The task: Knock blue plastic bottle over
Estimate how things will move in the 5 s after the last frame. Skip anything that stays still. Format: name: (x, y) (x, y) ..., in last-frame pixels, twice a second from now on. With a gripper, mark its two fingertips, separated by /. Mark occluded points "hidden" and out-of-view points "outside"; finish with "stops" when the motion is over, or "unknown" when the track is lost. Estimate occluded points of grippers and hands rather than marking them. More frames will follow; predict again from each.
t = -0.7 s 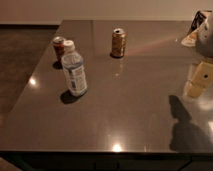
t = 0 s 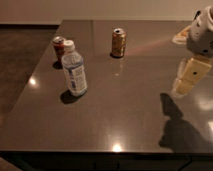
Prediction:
clear plastic bottle with blue label: (74, 70) (74, 70) (74, 70) (74, 70) (74, 70) (74, 70) (74, 70) (75, 69) (79, 65) (86, 59) (99, 56)
robot gripper: (176, 95)/(173, 40) (147, 94)/(151, 45) (118, 93)/(129, 50) (93, 92)/(110, 54) (76, 91)/(97, 57) (59, 90)/(84, 59) (52, 86)/(77, 60) (53, 80)/(76, 58) (61, 71)/(77, 55) (72, 62)/(83, 50) (87, 62)/(96, 48)

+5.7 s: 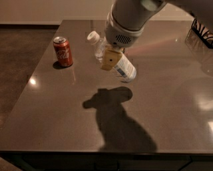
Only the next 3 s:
clear plastic bottle with blue label: (113, 58) (116, 61) (117, 66) (120, 71) (119, 74) (116, 76) (113, 77)
robot gripper: (105, 68)/(111, 52) (112, 73)/(108, 55) (117, 79)/(104, 58) (121, 84)/(104, 65) (121, 87)/(103, 68) (119, 89)/(100, 71) (116, 91)/(97, 73)

